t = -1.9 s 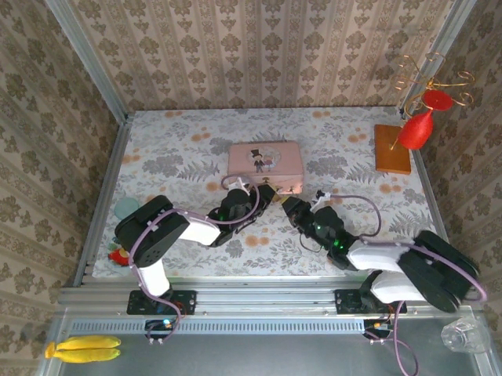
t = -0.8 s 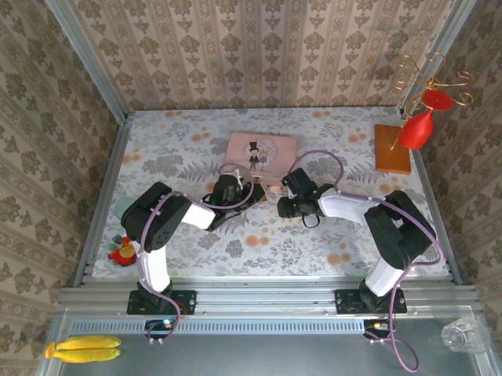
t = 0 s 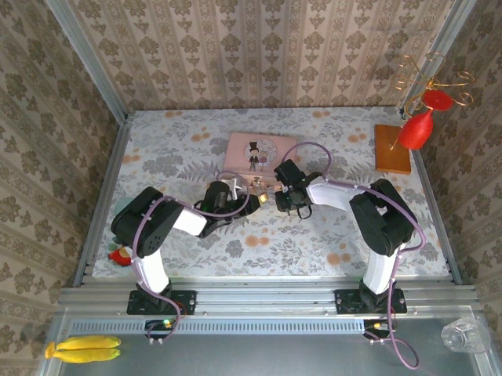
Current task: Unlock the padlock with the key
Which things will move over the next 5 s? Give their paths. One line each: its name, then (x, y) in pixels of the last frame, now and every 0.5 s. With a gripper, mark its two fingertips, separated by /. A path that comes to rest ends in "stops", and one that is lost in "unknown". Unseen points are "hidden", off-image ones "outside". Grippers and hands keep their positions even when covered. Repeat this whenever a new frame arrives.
robot's left gripper: (256, 203)/(261, 201) (252, 200)/(257, 198) (252, 197)/(257, 195) (253, 196)/(258, 195) (262, 192)/(267, 194) (274, 204)/(277, 211) (276, 207)/(279, 215) (277, 210)/(278, 212) (277, 210)/(277, 210) (275, 208)/(275, 209) (278, 216)/(278, 217)
robot's right gripper: (282, 205)/(289, 203) (284, 206)/(291, 204) (284, 206)/(287, 205) (289, 211)/(290, 211) (283, 192)/(284, 192) (283, 191)/(284, 191) (273, 198)/(273, 198) (274, 200)/(275, 200) (279, 199)/(280, 198) (284, 201)/(290, 198) (281, 230)/(285, 222)

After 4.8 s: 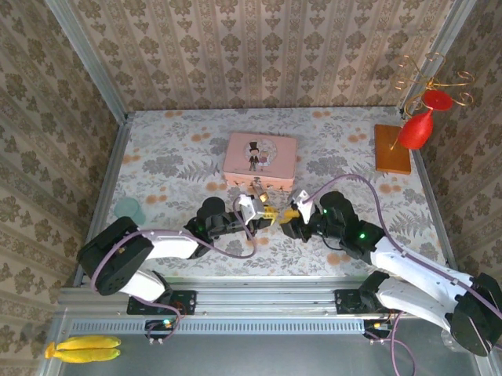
robot's left gripper: (278, 213)/(278, 214) (278, 220)/(278, 220) (281, 224)/(281, 225) (281, 226)/(281, 226) (276, 214)/(278, 221) (262, 197)/(265, 203) (249, 185)/(254, 188) (257, 194)/(265, 195) (257, 185)/(265, 184) stops
robot's right gripper: (279, 222)/(284, 215) (280, 224)/(284, 216) (280, 224)/(283, 218) (282, 223)/(282, 222) (287, 219)/(287, 218) (301, 209)/(302, 209) (307, 204)/(307, 204) (312, 203)/(312, 203) (317, 205)/(318, 205) stops

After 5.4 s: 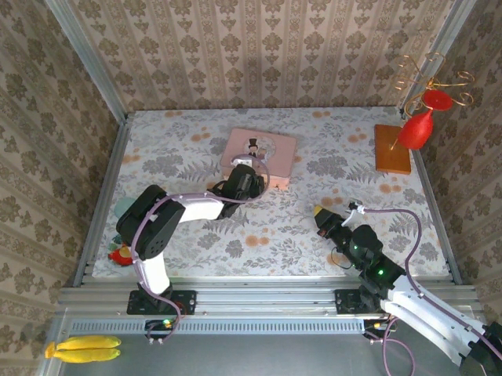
pink tin box: (259, 158) (260, 155) (262, 150) (262, 150) (262, 149) (261, 149) (260, 148) stops
robot's left gripper: (250, 180)/(260, 180) (258, 175)/(270, 176) (250, 179)/(263, 180) (256, 176)/(268, 176) (245, 180)/(257, 180) (256, 173)/(270, 174) (253, 173)/(266, 173) (247, 176)/(259, 178) (250, 173)/(265, 174) (250, 173)/(261, 173) (246, 180)/(254, 181)

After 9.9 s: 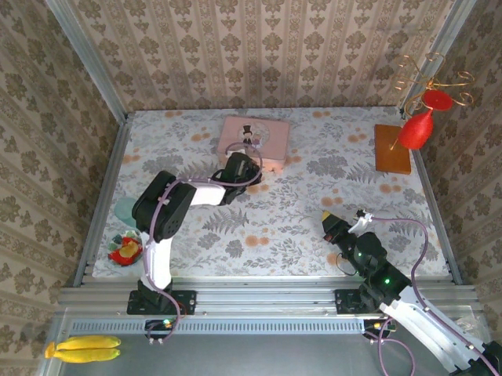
pink tin box: (253, 143) (268, 161) (271, 166) (275, 171) (277, 164) (277, 162) (275, 166) (277, 168) (280, 167) (282, 166) (284, 166)
robot's left gripper: (256, 171)/(258, 170) (268, 191)/(270, 190) (267, 204)/(273, 203) (259, 204)/(272, 207) (269, 189)/(283, 191) (265, 196)/(278, 198) (264, 201)/(270, 202) (271, 201)/(276, 199) (285, 200)/(288, 196) (290, 196)/(293, 191) (292, 189)/(294, 184)
robot's right gripper: (325, 213)/(326, 213) (317, 219)/(317, 219) (309, 212)/(309, 212) (311, 210)/(311, 211) (312, 210)/(312, 210) (314, 212)/(315, 212) (313, 214)/(314, 214) (308, 214)/(309, 214) (308, 211)/(308, 212) (301, 205)/(301, 205) (302, 199)/(302, 199)

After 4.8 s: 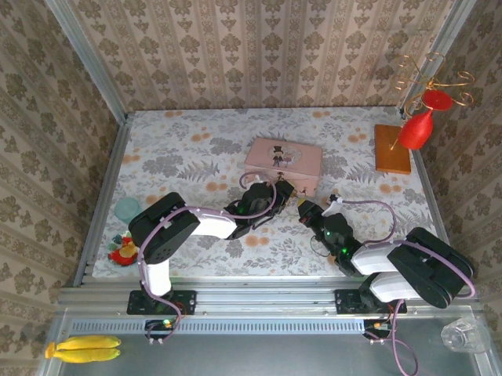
pink tin box: (283, 166) (285, 167) (285, 166) (285, 166) (285, 166) (286, 167) (287, 167) (287, 168) (287, 166) (289, 169) (291, 174)
robot's left gripper: (291, 191)/(294, 186) (293, 190)/(296, 185) (294, 187)/(295, 182) (294, 185)/(295, 180) (294, 185)/(295, 180) (296, 186)/(297, 181) (297, 187)/(298, 182) (297, 187)/(298, 182) (295, 187)/(297, 182) (296, 193)/(299, 189) (297, 200)/(300, 198)

